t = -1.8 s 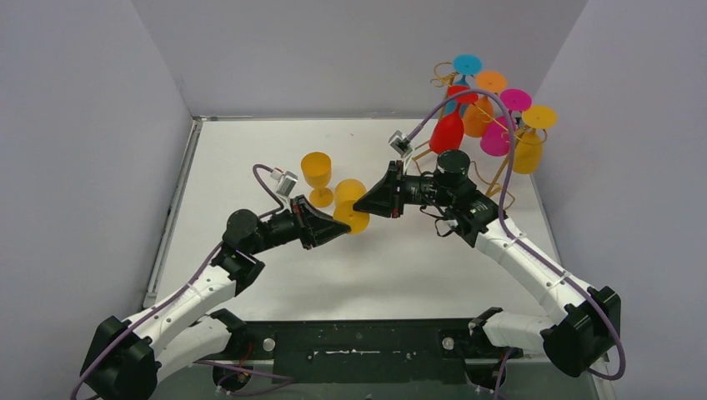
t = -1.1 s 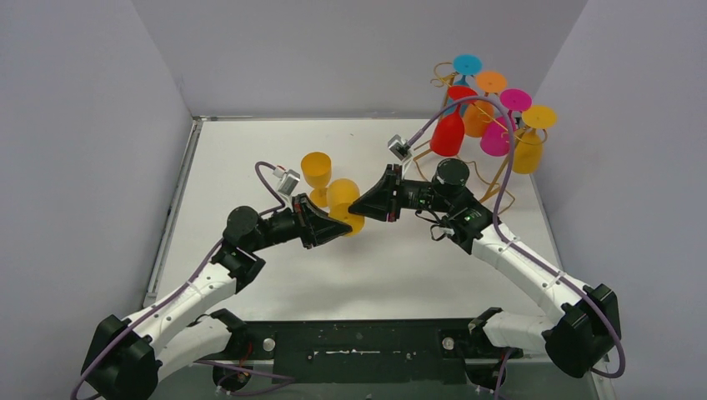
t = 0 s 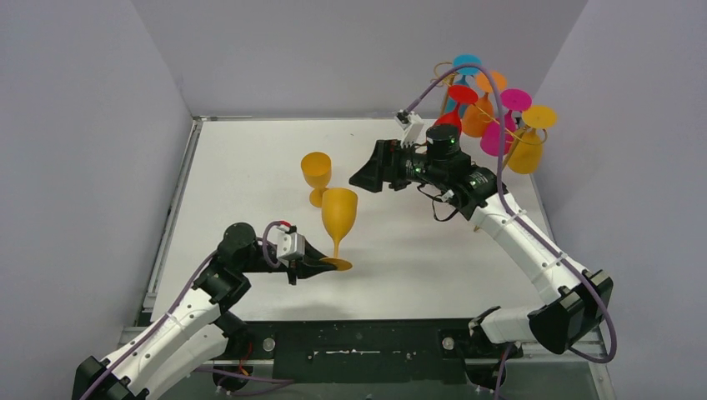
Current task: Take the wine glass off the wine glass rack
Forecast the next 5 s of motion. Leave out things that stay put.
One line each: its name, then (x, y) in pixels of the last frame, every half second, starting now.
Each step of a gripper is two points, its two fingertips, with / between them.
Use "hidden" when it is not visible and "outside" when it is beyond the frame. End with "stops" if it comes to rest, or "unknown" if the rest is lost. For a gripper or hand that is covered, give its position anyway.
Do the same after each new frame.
yellow wine glass: (339, 224) (342, 234) (342, 234) (341, 235) (340, 235) (339, 235) (338, 233) (337, 232) (348, 216) (362, 203) (366, 193)
robot's left gripper: (337, 263)/(337, 266) (332, 272)/(331, 275) (328, 273)/(327, 275) (325, 267)/(325, 269) (321, 265)/(320, 268) (319, 273)/(318, 275) (320, 271)/(319, 273) (318, 261)/(316, 281) (305, 232)/(316, 269) (249, 206)/(284, 215) (229, 211)/(267, 211)
robot's right gripper: (350, 181)/(372, 176) (341, 194)/(352, 190) (341, 204)/(345, 202) (341, 203)/(342, 202) (342, 203)/(343, 202) (338, 209)/(339, 209) (336, 205)/(336, 205) (336, 207)/(337, 206) (345, 199)/(347, 198) (358, 189)/(360, 188) (360, 188)/(363, 187)

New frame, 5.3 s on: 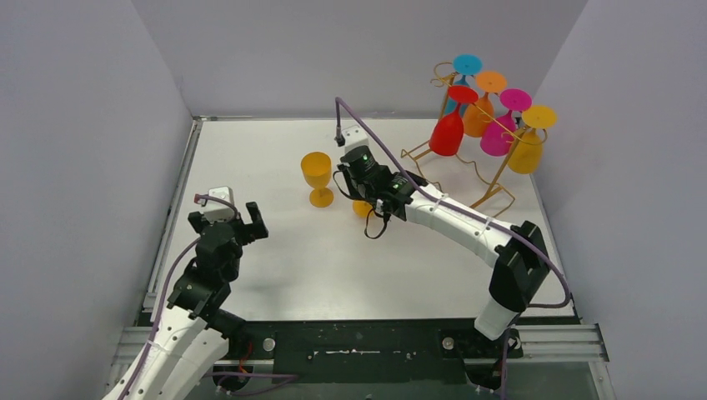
yellow wine glass: (363, 189) (356, 178) (354, 177) stops
robot's right gripper: (353, 180)/(356, 179) (346, 166)/(348, 165) (341, 168)/(344, 167) (339, 169)/(342, 168) (338, 167)/(341, 166) (336, 163)/(341, 161) (335, 152)/(344, 149) (432, 78)/(455, 85) (456, 84)/(475, 95) (467, 89)/(485, 100) (465, 93)/(482, 104)

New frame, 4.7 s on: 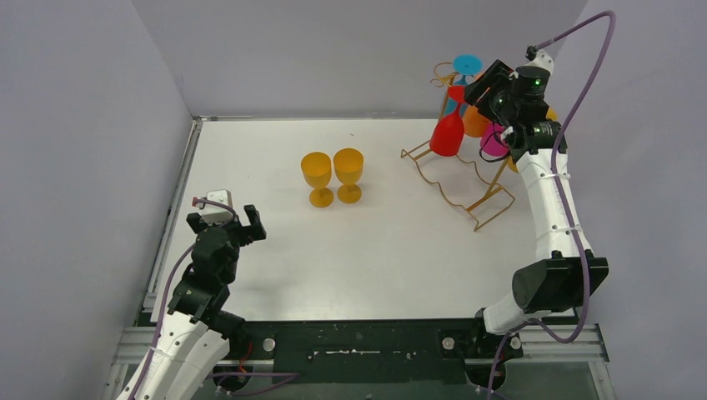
red wine glass: (452, 123) (450, 124) (449, 124) (449, 123) (450, 122) (443, 125) (449, 125) (453, 123) (447, 122) (436, 125) (407, 142)
robot's left gripper: (219, 216)/(256, 211) (221, 215)/(258, 211) (221, 214)/(258, 210) (221, 214)/(258, 210) (221, 214)/(258, 210) (221, 214)/(258, 210) (222, 214)/(258, 210) (222, 214)/(258, 210) (222, 214)/(258, 210) (226, 214)/(262, 211) (252, 209)/(285, 216)
robot's right gripper: (468, 90)/(485, 102) (468, 93)/(482, 103) (470, 94)/(480, 102) (464, 92)/(474, 100) (462, 88)/(473, 98) (462, 92)/(468, 97) (464, 91)/(466, 94) (462, 89)/(463, 91) (455, 89)/(456, 91) (442, 92)/(443, 94) (402, 117)/(403, 118)

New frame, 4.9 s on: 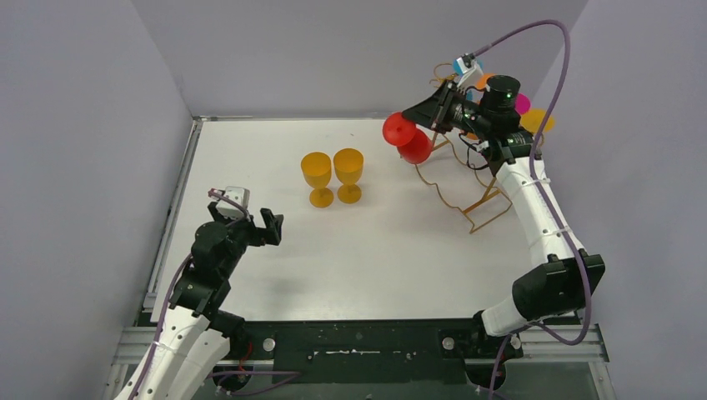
red wine glass: (409, 138) (393, 165) (371, 189) (355, 203) (349, 201) (349, 200) (348, 204) (344, 205) (336, 210) (337, 220) (341, 228)
robot's left gripper: (247, 210)/(281, 214) (306, 197)/(324, 211) (342, 211)/(349, 229) (346, 213)/(350, 225) (347, 221)/(348, 222) (346, 221)/(347, 224) (347, 223)/(349, 228) (347, 225)/(347, 226) (336, 238)/(336, 240) (334, 260)/(334, 262) (332, 264)/(332, 266)
robot's right gripper: (404, 113)/(406, 114) (381, 153)/(382, 152) (357, 179)/(359, 178) (346, 192)/(347, 191) (346, 201)/(347, 198) (352, 213)/(353, 211) (350, 213)/(351, 211) (348, 220)/(349, 217) (349, 213)/(358, 193) (346, 202)/(360, 184) (371, 177)/(380, 170)

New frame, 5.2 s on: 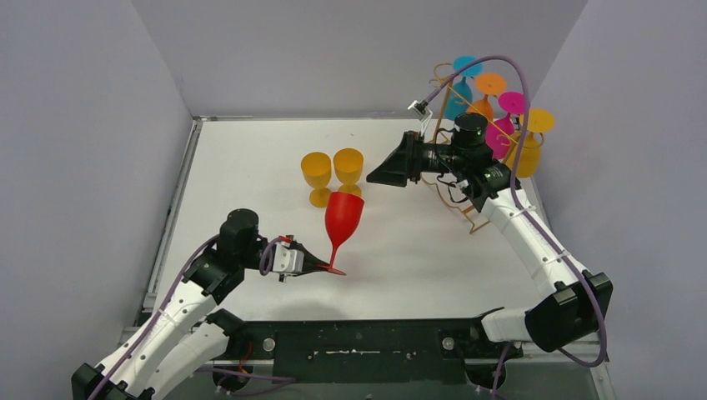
red wine glass: (341, 229) (337, 225) (337, 228) (337, 231) (336, 230) (335, 229) (335, 229) (335, 226) (339, 210) (337, 201) (311, 214)
robot's left gripper: (329, 266)/(329, 268) (326, 264)/(326, 266) (325, 267)/(325, 270) (326, 268)/(326, 270) (325, 268)/(324, 270) (323, 267)/(323, 269) (323, 266)/(322, 269) (319, 248)/(321, 267) (312, 232)/(320, 266) (271, 205)/(300, 228) (215, 212)/(252, 208)
robot's right gripper: (368, 178)/(374, 172) (349, 182)/(356, 179) (339, 197)/(343, 195) (337, 199)/(340, 199) (335, 201)/(337, 201) (333, 203)/(334, 203) (331, 204)/(331, 204) (331, 203)/(331, 203) (334, 192)/(335, 191) (329, 192)/(331, 190) (297, 210)/(299, 208)

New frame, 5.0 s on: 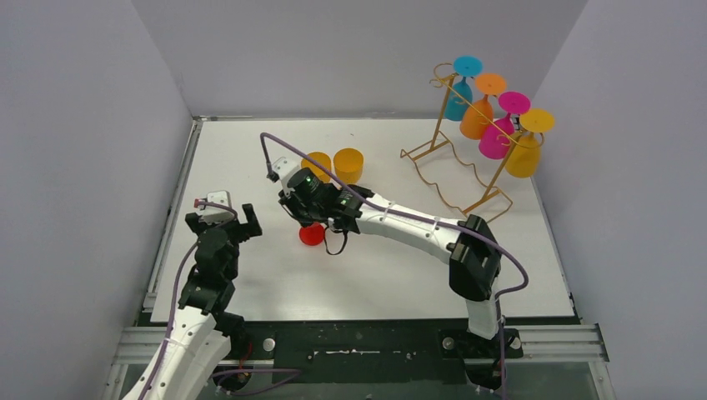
red wine glass: (309, 215) (311, 207) (305, 203) stops
gold wire glass rack: (472, 150) (472, 150) (472, 150) (472, 150) (472, 150) (472, 150) (472, 150) (472, 150) (463, 149) (455, 147) (450, 146)
robot's left gripper: (213, 213)/(250, 207) (202, 217)/(238, 204) (198, 216)/(235, 206) (193, 218)/(230, 206) (189, 220)/(227, 206) (192, 219)/(229, 207) (195, 219)/(232, 208) stops
robot's right gripper: (296, 212)/(298, 210) (297, 205)/(299, 203) (292, 199)/(294, 198) (286, 202)/(293, 196) (287, 205)/(302, 192) (360, 213)/(384, 207) (437, 217)/(469, 226) (449, 211)/(480, 222) (445, 206)/(475, 217) (426, 208)/(457, 215) (390, 210)/(421, 212)

